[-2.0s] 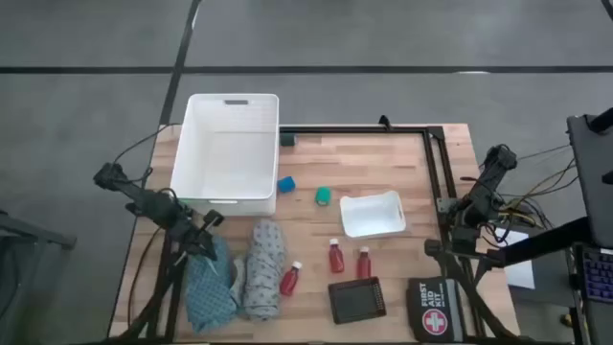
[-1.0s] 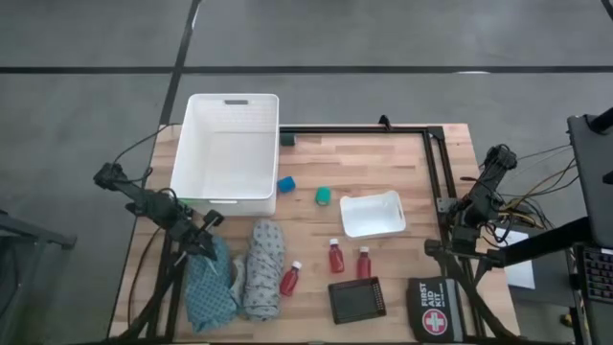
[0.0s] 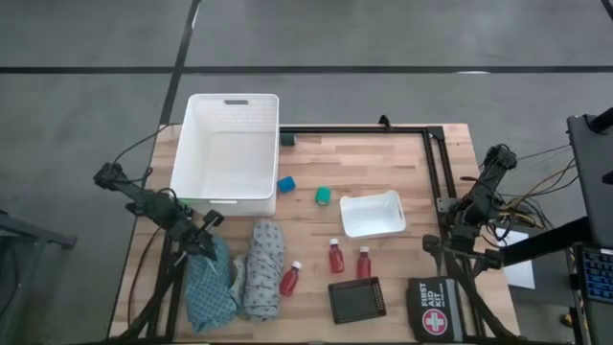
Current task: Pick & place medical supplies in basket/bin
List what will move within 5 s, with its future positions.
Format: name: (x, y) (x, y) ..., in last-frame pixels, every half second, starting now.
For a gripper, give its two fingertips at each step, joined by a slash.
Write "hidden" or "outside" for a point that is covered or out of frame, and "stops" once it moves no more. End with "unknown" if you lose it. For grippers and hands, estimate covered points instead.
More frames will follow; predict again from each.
robot's right gripper: (466, 285)/(438, 276) (458, 264)/(432, 249) (446, 255)/(423, 236) (426, 285)/(405, 261) (389, 285)/(378, 257) (340, 237)/(335, 211) (336, 237)/(331, 212) (333, 225)/(330, 201) (330, 211)/(325, 192) (334, 214)/(327, 195) (336, 209)/(324, 193)

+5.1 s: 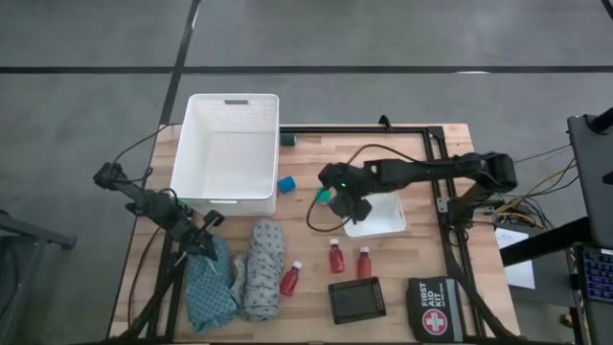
small white tray: (373, 214) (373, 214) (374, 209) (376, 202) (375, 201) (375, 200) (374, 199) (372, 198) stops
robot's right gripper: (334, 206)/(321, 192) (329, 198)/(314, 186) (329, 197)/(313, 187) (330, 197)/(315, 188) (328, 195)/(312, 185) (326, 201)/(310, 191) (325, 202)/(311, 190) (323, 199)/(308, 188) (323, 197)/(306, 190) (321, 194)/(305, 187) (319, 184)/(303, 177)

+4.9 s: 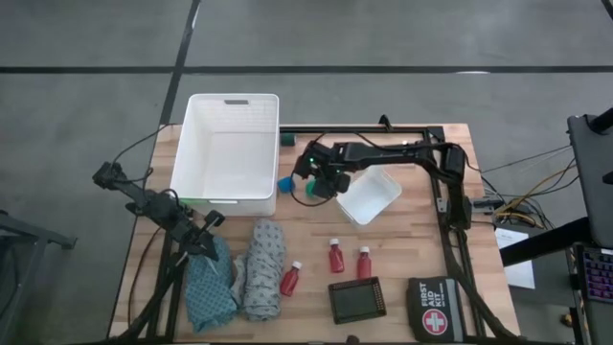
robot's right gripper: (318, 185)/(303, 178) (316, 183)/(305, 168) (305, 180)/(316, 165) (308, 185)/(321, 174) (309, 189)/(323, 179) (311, 192)/(324, 182) (312, 190)/(320, 185) (312, 188)/(318, 182) (330, 183)/(336, 176) (360, 198)/(367, 191) (371, 194)/(377, 188)

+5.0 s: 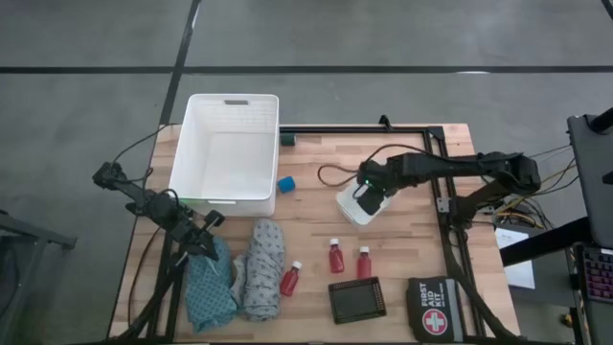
robot's right gripper: (371, 194)/(377, 188) (372, 193)/(377, 187) (371, 194)/(377, 187) (370, 195)/(378, 186) (369, 196)/(378, 186) (367, 197)/(377, 185) (352, 183)/(357, 167) (321, 180)/(320, 163) (296, 184)/(295, 169) (285, 191)/(283, 176) (286, 191)/(285, 176)

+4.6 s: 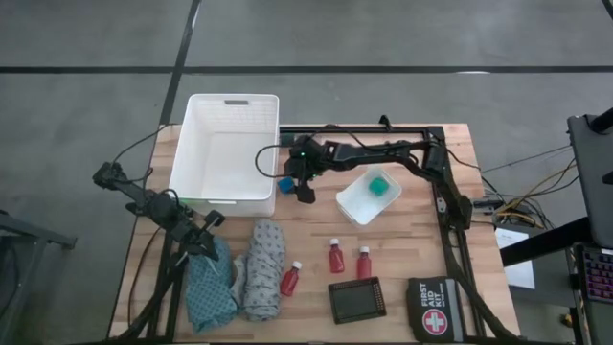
blue bandage roll: (285, 184) (285, 185) (285, 186) (284, 186) (285, 186) (288, 183) (293, 179) (321, 180) (348, 182) (363, 190) (364, 194)
robot's right gripper: (285, 192)/(283, 177) (287, 191)/(285, 177) (286, 192)/(285, 178) (287, 192)/(286, 180) (287, 191)/(286, 181) (288, 187)/(288, 177) (295, 185)/(297, 174) (319, 187)/(324, 177) (349, 189)/(358, 182) (364, 196)/(373, 190) (364, 200)/(373, 194)

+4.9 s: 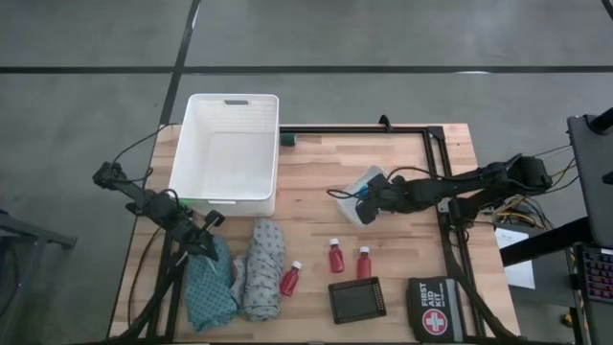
robot's left gripper: (217, 260)/(217, 260) (217, 260)/(217, 260) (217, 260)/(217, 260) (217, 260)/(217, 260) (217, 260)/(217, 260) (217, 260)/(217, 260) (217, 260)/(217, 260) (217, 260)/(217, 260) (217, 260)/(217, 260) (230, 239)/(230, 239) (242, 242)/(242, 242)
robot's right gripper: (364, 200)/(372, 193) (364, 201)/(373, 195) (362, 202)/(374, 193) (355, 197)/(366, 186) (346, 195)/(354, 182) (353, 200)/(356, 182) stops

